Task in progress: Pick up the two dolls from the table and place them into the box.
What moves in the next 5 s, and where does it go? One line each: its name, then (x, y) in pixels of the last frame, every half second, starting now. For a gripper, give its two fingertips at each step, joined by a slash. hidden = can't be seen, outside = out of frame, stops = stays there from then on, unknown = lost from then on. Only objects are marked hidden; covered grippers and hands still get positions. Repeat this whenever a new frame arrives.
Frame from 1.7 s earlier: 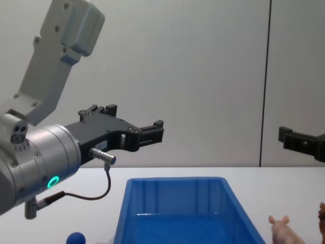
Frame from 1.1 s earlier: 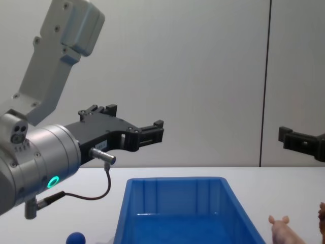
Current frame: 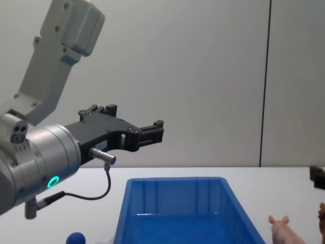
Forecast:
brown toy lion: (322, 225) (322, 225) (322, 225) (323, 224) (321, 213) (295, 183) (252, 179) (223, 224) (213, 235) (210, 236) (210, 236)
right gripper: (314, 172)/(324, 168) outside outside outside outside outside (251, 175)/(272, 170) (201, 173)/(228, 166) (195, 177)/(239, 166) (233, 179)/(280, 169) (268, 201)/(312, 191)

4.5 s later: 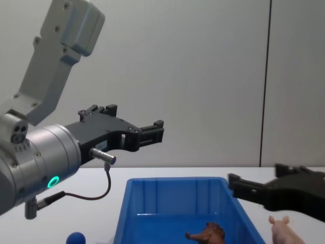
pink toy pig: (285, 234) (285, 234) (285, 234) (285, 234) (286, 234) (290, 225) (281, 194) (244, 172) (201, 204) (158, 236) (149, 242)
right gripper: (233, 179)/(280, 169) (268, 201)/(312, 191) (284, 226)/(324, 216) (281, 242)/(319, 237) outside (289, 238)/(314, 237) (274, 208)/(302, 204) (244, 177)/(271, 172) (234, 171)/(270, 165) (225, 165)/(269, 159) (255, 167)/(303, 162)

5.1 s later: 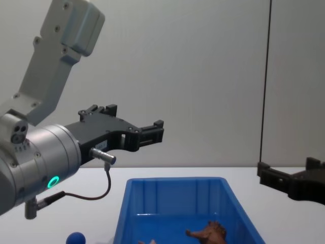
rounded blue toy: (76, 240) (76, 240) (76, 240) (76, 240) (76, 240) (76, 240) (76, 240) (76, 240) (81, 229) (103, 174) (127, 167)
left gripper: (112, 109)/(159, 125) (95, 122)/(143, 136) (78, 136)/(126, 147) (60, 164)/(109, 174) (54, 192)/(102, 204) (55, 209)/(100, 222) (61, 224)/(94, 234) (69, 232)/(85, 237) (76, 211)/(89, 216) (97, 157)/(109, 160) (122, 122)/(141, 126)
right gripper: (263, 168)/(312, 163) (271, 169)/(318, 164) (280, 170)/(324, 166) stops

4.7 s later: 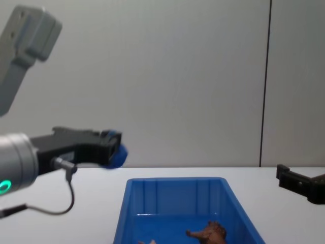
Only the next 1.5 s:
rounded blue toy: (112, 151) (136, 177) (160, 202) (179, 223)
left gripper: (106, 135)/(117, 138) (133, 113)/(157, 118) (160, 90)/(196, 98) (181, 72)/(227, 82)

